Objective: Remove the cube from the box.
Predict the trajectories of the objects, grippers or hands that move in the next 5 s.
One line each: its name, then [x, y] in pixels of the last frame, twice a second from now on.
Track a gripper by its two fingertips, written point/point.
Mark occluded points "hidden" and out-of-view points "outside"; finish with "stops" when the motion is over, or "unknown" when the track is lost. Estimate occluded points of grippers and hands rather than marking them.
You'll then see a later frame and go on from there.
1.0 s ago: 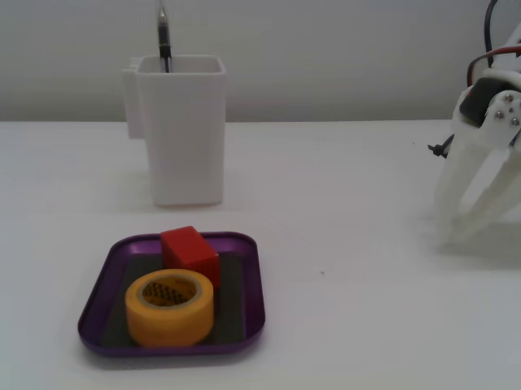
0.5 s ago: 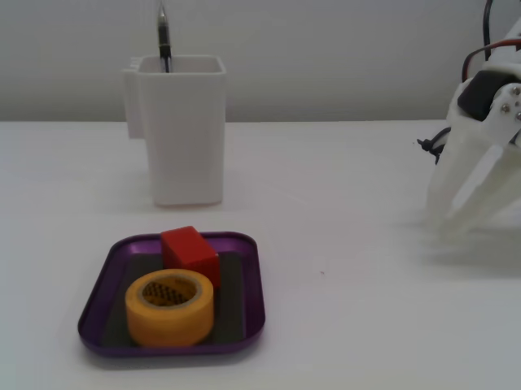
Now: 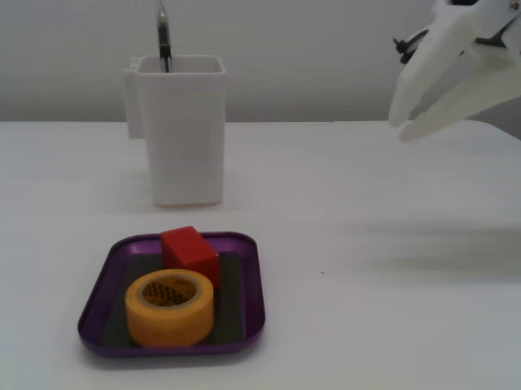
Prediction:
red cube: [190, 258] [190, 258] [190, 258] [192, 258] [211, 253] [272, 244] [333, 234] [383, 228] [391, 236] [383, 237] [375, 237]
white robot gripper: [394, 124]/[403, 139] [207, 127]/[302, 148] [133, 219]/[230, 214] [156, 272]/[238, 261] [184, 267]/[234, 257] [246, 256]/[294, 250] [308, 245]/[355, 244] [359, 238]/[406, 241] [365, 245]/[414, 249] [359, 136]/[419, 163] [354, 27]/[423, 78]

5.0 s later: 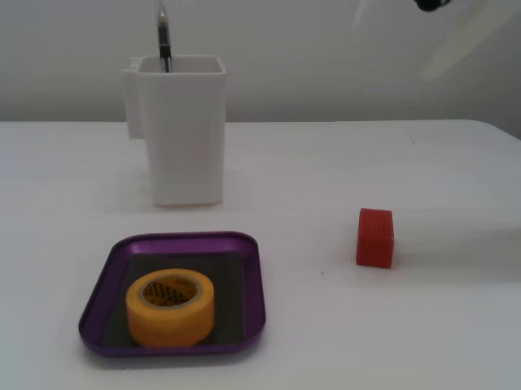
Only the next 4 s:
white robot gripper: [354, 27]/[423, 78] [377, 149]/[440, 188] [413, 213]/[443, 234] [431, 223]/[441, 235] stops

